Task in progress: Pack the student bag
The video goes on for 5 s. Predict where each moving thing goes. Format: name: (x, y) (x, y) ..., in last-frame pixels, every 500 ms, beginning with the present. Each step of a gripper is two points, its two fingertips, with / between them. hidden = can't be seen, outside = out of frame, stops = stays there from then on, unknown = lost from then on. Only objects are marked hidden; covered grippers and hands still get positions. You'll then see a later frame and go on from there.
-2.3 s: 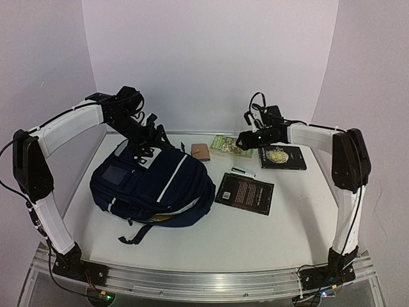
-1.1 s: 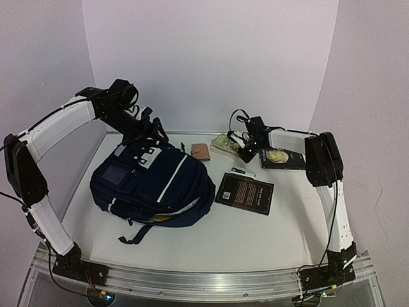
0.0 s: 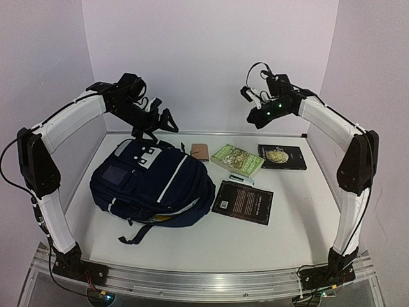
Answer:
green paperback book: (237, 161) (237, 161) (237, 161) (237, 161) (237, 161) (237, 160) (236, 157) (236, 113) (217, 98) (211, 102) (207, 93)
robot's left gripper: (157, 141)/(178, 131) (158, 141)/(178, 131) (156, 145)/(176, 134) (155, 143)/(175, 130) (156, 144)/(176, 131) (155, 145)/(176, 132) (157, 147)/(178, 135) (165, 126)/(184, 112) (186, 100)/(197, 83) (194, 109)/(203, 90) (190, 113)/(198, 94)
robot's right gripper: (248, 120)/(248, 120) (243, 137)/(255, 131) (263, 161)/(274, 171) (261, 150)/(268, 162) (257, 161)/(264, 174) (253, 157)/(257, 168) (255, 158)/(256, 161) (259, 113)/(259, 117) (242, 95)/(242, 99) (230, 99)/(231, 103) (229, 92)/(229, 97)

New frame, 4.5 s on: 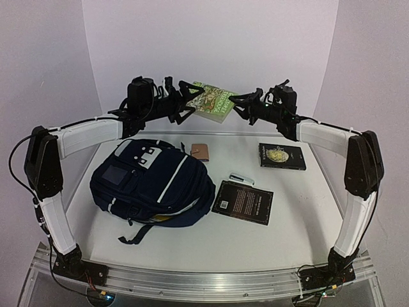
green paperback book: (211, 102) (207, 93) (200, 91) (195, 120) (210, 152) (206, 157) (209, 153) (222, 155) (234, 156) (245, 157) (246, 158)
robot's left gripper: (194, 109)/(203, 90) (190, 113)/(198, 94) (192, 96)/(193, 92) (185, 119)/(187, 115) (199, 146)/(201, 143) (198, 152)/(200, 149) (199, 149)/(201, 146) (199, 146)/(202, 142) (170, 146)/(185, 140) (186, 186)/(199, 190) (197, 193)/(205, 196)
robot's right gripper: (230, 99)/(231, 103) (229, 92)/(229, 97) (227, 91)/(227, 98) (255, 110)/(259, 127) (237, 135)/(238, 146) (226, 149)/(228, 157) (227, 147)/(229, 157) (225, 150)/(225, 152) (246, 151)/(247, 154) (258, 156)/(259, 159) (259, 155)/(260, 159)

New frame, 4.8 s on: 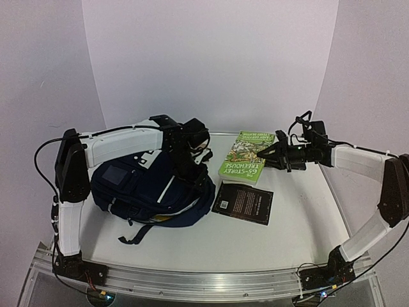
green paperback book: (246, 157) (247, 158) (247, 158) (244, 157) (217, 165) (190, 176) (187, 183) (185, 187) (184, 187) (183, 189) (181, 190)
robot's left gripper: (193, 188)/(203, 191) (200, 195)/(206, 197) (198, 196)/(200, 197) (202, 175)/(202, 175) (190, 143)/(190, 143) (187, 144)/(188, 144) (181, 148)/(181, 148) (181, 150)/(181, 150) (181, 150)/(181, 150) (178, 151)/(179, 151) (177, 151)/(178, 151)
robot's right gripper: (259, 156)/(260, 159) (259, 157)/(260, 160) (260, 157)/(261, 160) (258, 155)/(260, 159) (231, 164)/(232, 168) (194, 175)/(196, 179) (197, 167)/(211, 176) (206, 166)/(216, 165) (205, 180)/(214, 175) (208, 182)/(221, 172) (205, 186)/(221, 174)

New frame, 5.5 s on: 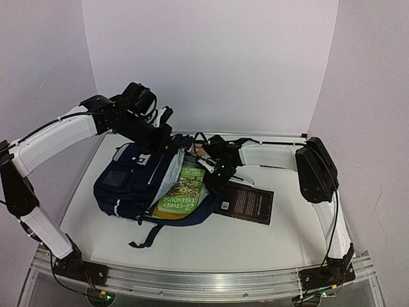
robot's left gripper: (176, 152)/(177, 152) (172, 154)/(172, 154) (134, 188)/(155, 181) (123, 213)/(139, 205) (146, 188)/(157, 183) (146, 184)/(154, 180) (160, 174)/(165, 170) (182, 179)/(188, 177) (194, 180)/(201, 178) (196, 189)/(208, 190) (191, 191)/(203, 194)
robot's right gripper: (210, 189)/(222, 177) (215, 169)/(218, 167) (212, 175)/(223, 173) (208, 172)/(217, 168) (201, 196)/(200, 181) (197, 204)/(196, 199) (196, 188)/(196, 188) (210, 196)/(215, 180) (226, 168)/(234, 169) (221, 173)/(228, 177) (223, 175)/(231, 179)

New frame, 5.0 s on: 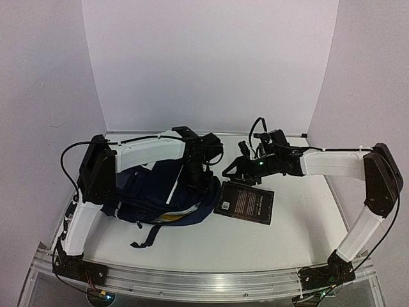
navy backpack: (156, 184) (154, 182) (154, 181) (156, 179) (158, 177) (158, 177) (158, 177) (158, 176) (158, 176) (161, 175) (162, 174)
green paperback book: hidden hidden (179, 186) (180, 184) (181, 182) (181, 182) (181, 182) (181, 182) (183, 182) (187, 182) (189, 179)
robot's left gripper: (191, 192)/(203, 194) (190, 189)/(191, 189) (191, 171)/(192, 171) (191, 166)/(192, 166) (194, 164)/(195, 164) (194, 164)/(195, 163) (195, 165)/(196, 165) (195, 166)/(196, 166) (192, 160)/(193, 160) (191, 154)/(192, 154) (193, 149)/(193, 149)
robot's right gripper: (223, 175)/(231, 179) (223, 176)/(230, 180) (211, 167)/(222, 176) (202, 168)/(210, 175) (198, 170)/(206, 176) (196, 169)/(201, 174) (195, 170)/(201, 175) (199, 172)/(199, 173) (207, 178)/(207, 178) (204, 172)/(204, 172) (210, 171)/(219, 169)

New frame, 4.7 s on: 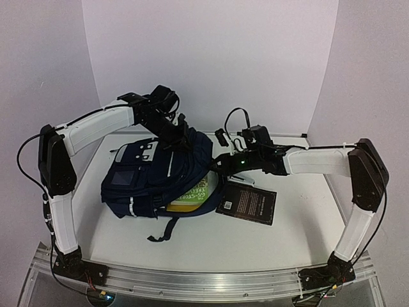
robot's left gripper: (191, 151)/(192, 150) (195, 151)/(195, 150) (171, 144)/(185, 137) (134, 161)/(151, 149) (121, 155)/(138, 142) (119, 157)/(136, 145) (117, 161)/(134, 149) (117, 184)/(135, 173) (120, 205)/(138, 193) (125, 213)/(142, 203) (132, 215)/(135, 213)
robot's right gripper: (210, 167)/(210, 167) (217, 179)/(228, 176) (201, 200)/(210, 193) (157, 229)/(165, 221) (154, 224)/(163, 217) (158, 219)/(167, 213) (160, 212)/(166, 208) (166, 212)/(166, 211) (164, 215)/(164, 215) (161, 219)/(161, 219) (161, 219)/(161, 219)

